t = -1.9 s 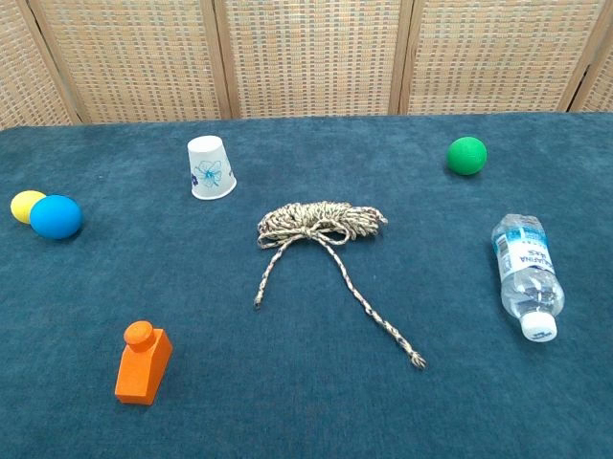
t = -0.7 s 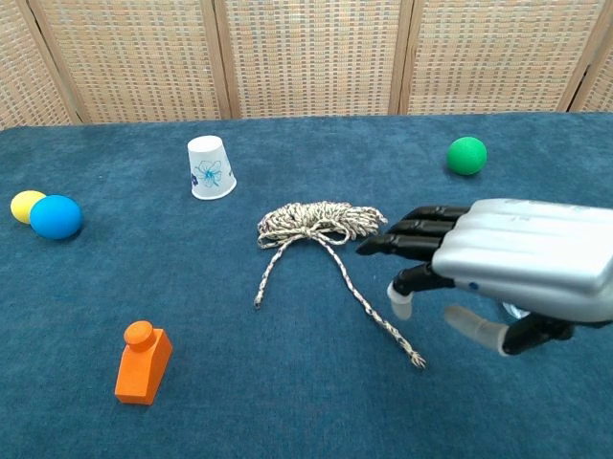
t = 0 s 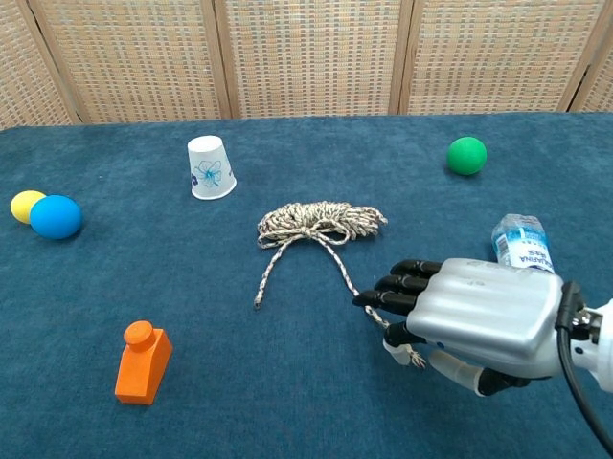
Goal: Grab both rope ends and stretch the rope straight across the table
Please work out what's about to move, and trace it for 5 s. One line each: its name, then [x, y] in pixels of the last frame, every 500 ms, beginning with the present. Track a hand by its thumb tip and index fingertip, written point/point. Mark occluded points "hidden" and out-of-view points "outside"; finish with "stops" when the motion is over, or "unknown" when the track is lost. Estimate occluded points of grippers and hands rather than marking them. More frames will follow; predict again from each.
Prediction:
left robot hand: outside outside outside outside outside outside outside outside [108, 245]/[157, 189] [172, 262]/[210, 228] [228, 283]/[253, 267]
right robot hand: [431, 357]/[405, 362] [450, 348]/[431, 353] [454, 305]/[425, 294] [452, 333]/[429, 301] [435, 332]/[424, 312] [431, 338]/[424, 322] [429, 329]/[426, 320] [428, 286]/[425, 280] [437, 270]/[433, 264] [438, 266]/[434, 260] [436, 263]/[431, 258]

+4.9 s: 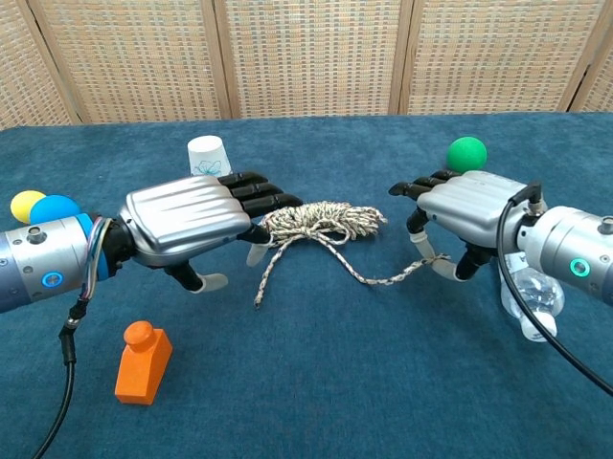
speckled beige rope bundle: [325, 229] [325, 229] [325, 229] [325, 229] [325, 229] [324, 229] [317, 229] [313, 227] [300, 228] [292, 231] [291, 235]
left robot hand: [225, 280]/[251, 263] [236, 292]/[259, 277] [245, 301]/[267, 289] [252, 305]/[271, 296] [256, 305]/[267, 300] [255, 302]/[261, 299] [214, 267]/[220, 263] [139, 236]/[146, 230] [68, 226]/[74, 220] [41, 241]/[72, 199] [11, 221]/[53, 117]
right robot hand: [435, 264]/[430, 258] [439, 261]/[435, 256] [441, 259]/[437, 254] [442, 259]/[438, 253] [444, 259]/[441, 253] [444, 259]/[441, 253] [456, 243]/[453, 238] [502, 217]/[498, 212] [563, 205]/[559, 200] [587, 217]/[557, 177] [603, 173]/[563, 60]

